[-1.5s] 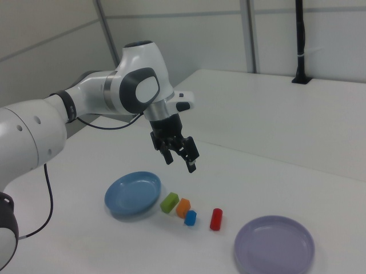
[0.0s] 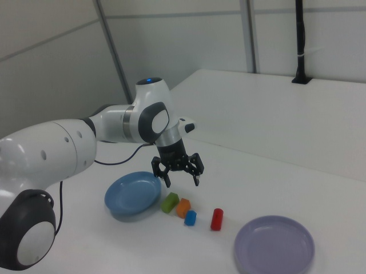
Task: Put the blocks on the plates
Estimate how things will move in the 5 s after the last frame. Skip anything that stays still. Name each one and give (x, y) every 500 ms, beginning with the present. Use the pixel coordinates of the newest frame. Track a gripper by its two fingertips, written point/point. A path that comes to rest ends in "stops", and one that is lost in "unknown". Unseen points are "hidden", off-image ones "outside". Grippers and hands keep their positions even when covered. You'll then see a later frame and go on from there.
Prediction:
orange block: (183, 208) (184, 208) (185, 207) (182, 205) (166, 196) (150, 188) (144, 188) (144, 192) (144, 197) stops
gripper: (197, 185)/(171, 187) (201, 198)/(175, 201) (198, 204)/(175, 208) (193, 208)/(183, 209) (191, 194)/(182, 195) (155, 181)/(147, 182) (152, 195)/(144, 197) (149, 195)/(137, 196) (167, 178)/(145, 179) (189, 191)/(170, 186) (184, 196)/(167, 190)

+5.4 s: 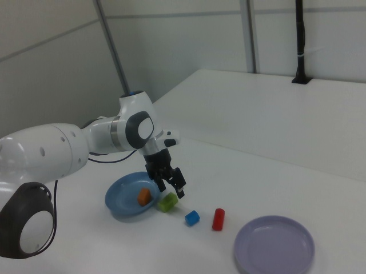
green block: (168, 202) (168, 202) (168, 203) (166, 204) (166, 205) (168, 205) (169, 191) (161, 188) (146, 194) (132, 199) (132, 199)
gripper: (181, 197)/(164, 191) (182, 200)/(166, 194) (181, 201)/(168, 196) (182, 202)/(165, 197) (181, 203)/(164, 198) (177, 208)/(169, 205) (179, 197)/(173, 195) (158, 178)/(151, 177) (139, 186)/(133, 185) (139, 193)/(128, 193) (162, 175)/(145, 171)

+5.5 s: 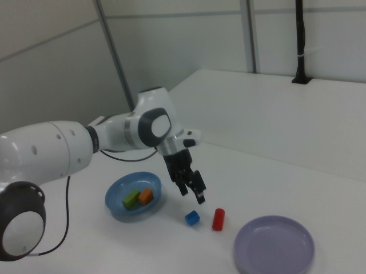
red cylinder: (218, 220) (218, 221) (218, 221) (241, 222) (270, 224) (290, 249) (291, 251) stops
blue block: (192, 218) (192, 218) (192, 218) (192, 218) (192, 218) (192, 218) (192, 218) (192, 218) (192, 218) (210, 214) (228, 211)
gripper: (202, 203)/(186, 195) (232, 222)/(213, 213) (228, 225)/(217, 220) (231, 206)/(223, 203) (278, 224)/(269, 219) (289, 243)/(270, 234) (266, 214)/(243, 205) (208, 206)/(190, 200) (196, 219)/(180, 213) (193, 220)/(185, 217) (214, 212)/(207, 208)

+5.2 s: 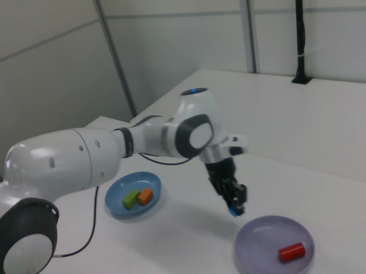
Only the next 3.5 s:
blue block: (236, 209) (255, 224) (265, 233) stops
gripper: (241, 214)/(233, 210) (270, 236)/(260, 231) (274, 224)/(254, 213) (247, 193)/(225, 183) (212, 173)/(190, 164) (205, 171)/(183, 163) (203, 170)/(181, 163) (197, 170)/(175, 163)

